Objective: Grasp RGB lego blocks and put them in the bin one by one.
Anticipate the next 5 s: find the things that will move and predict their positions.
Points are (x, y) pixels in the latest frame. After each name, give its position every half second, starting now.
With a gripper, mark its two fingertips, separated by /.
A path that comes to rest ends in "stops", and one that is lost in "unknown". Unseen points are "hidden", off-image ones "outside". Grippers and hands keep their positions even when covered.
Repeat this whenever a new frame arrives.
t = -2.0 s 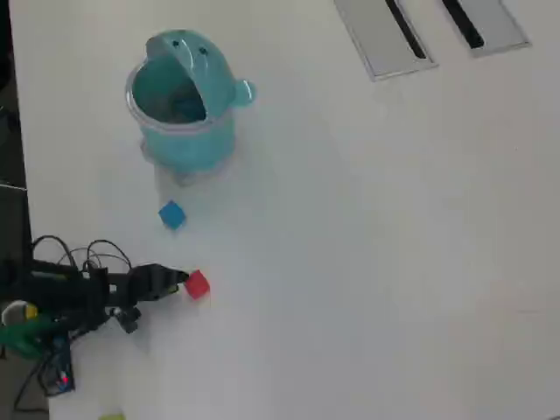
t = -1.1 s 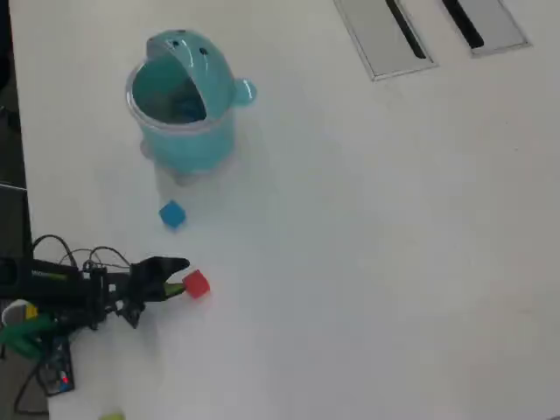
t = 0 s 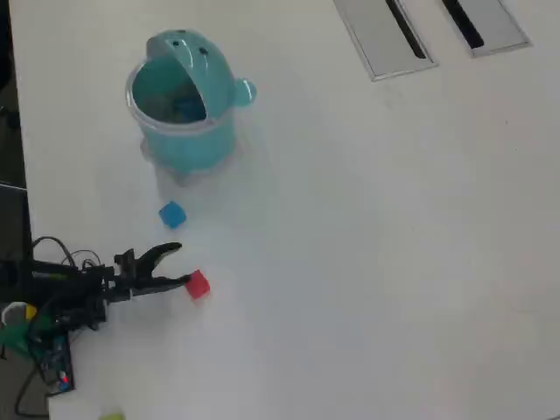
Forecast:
red block: (196, 284) (196, 284) (197, 284) (202, 281) (206, 283) (213, 291) (203, 257) (177, 229) (163, 214) (148, 180) (130, 157)
gripper: (185, 248)/(190, 269) (185, 259)/(189, 279) (193, 263)/(196, 283) (198, 273)/(200, 292) (209, 276)/(211, 295) (223, 282)/(223, 296) (214, 246)/(217, 259) (185, 215)/(192, 227) (169, 201)/(178, 212) (150, 167)/(162, 176) (130, 142)/(144, 149)

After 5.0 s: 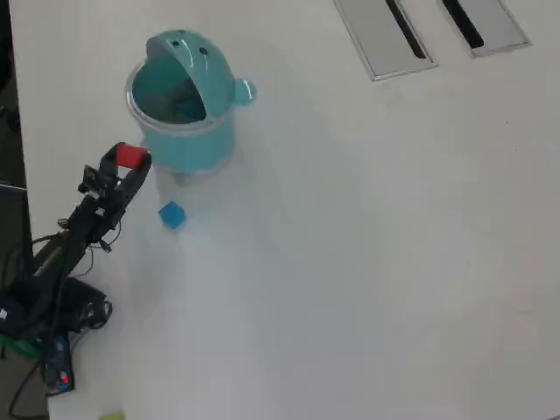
red block: (130, 157) (142, 125) (153, 94) (174, 105) (194, 115) stops
gripper: (130, 142)/(144, 149) (143, 93)/(157, 98) (153, 85)/(167, 89) (141, 82)/(160, 84) (141, 108)/(159, 113) (166, 142)/(181, 152) (179, 158)/(192, 176) (195, 190)/(204, 212) (205, 225)/(209, 248) (208, 269)/(202, 294) (199, 301)/(189, 324)

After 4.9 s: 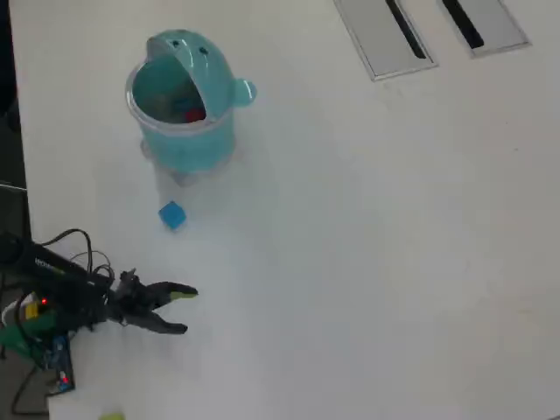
green block: (112, 418) (112, 418) (112, 418) hidden hidden hidden hidden hidden hidden (159, 417) (167, 392)
gripper: (201, 296)/(192, 319) (192, 322)/(179, 344) (184, 349)/(165, 370) (161, 378)/(138, 394) outside outside outside outside outside outside (193, 392)/(180, 405)

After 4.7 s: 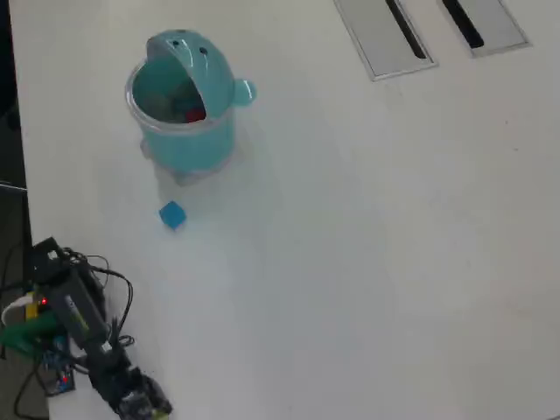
green block: (159, 417) (173, 376) (186, 334) (200, 292) (191, 236) (183, 179) (173, 121) (149, 86) (158, 90) hidden hidden
gripper: (169, 416)/outside (202, 375)/(190, 389) (211, 329)/(203, 344) (212, 283)/(209, 298) (210, 232)/(212, 246) (186, 176)/(193, 185) (176, 112)/(186, 116) (154, 73)/(165, 74) (149, 74)/(166, 74) (144, 84)/(160, 84) (136, 104)/(154, 105)

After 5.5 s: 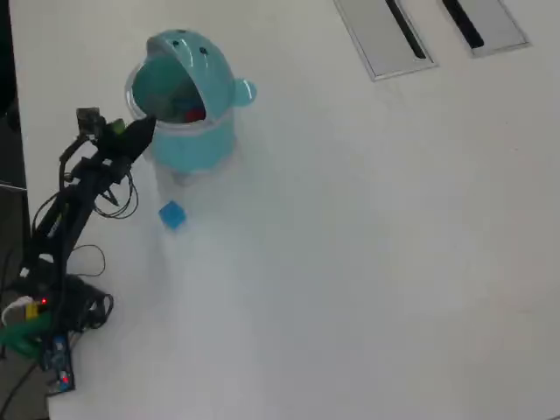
blue block: (172, 214) (172, 214) (172, 214) (172, 214) (172, 214) (172, 214) (172, 214) (178, 207) (178, 207) (164, 186) (149, 166)
gripper: (129, 116)/(148, 115) (134, 161)/(153, 161) (130, 185)/(149, 185) (141, 180)/(160, 183) (149, 189)/(166, 194) (154, 199)/(170, 204) (161, 198)/(176, 204) (166, 202)/(181, 208) (172, 201)/(184, 205) (169, 187)/(180, 190) (151, 165)/(163, 170)

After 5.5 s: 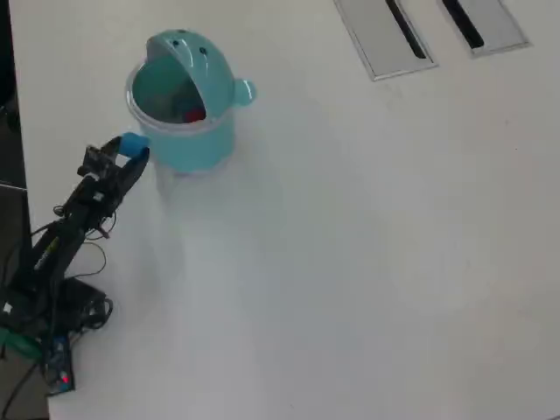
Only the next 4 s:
blue block: (134, 145) (140, 93) (144, 79) hidden (174, 119) stops
gripper: (128, 135)/(142, 142) (126, 70)/(142, 76) (140, 75)/(154, 77) (130, 70)/(146, 71) (131, 81)/(148, 88) (134, 92)/(153, 105) (153, 119)/(169, 135) (164, 143)/(178, 159) (192, 185)/(200, 199)

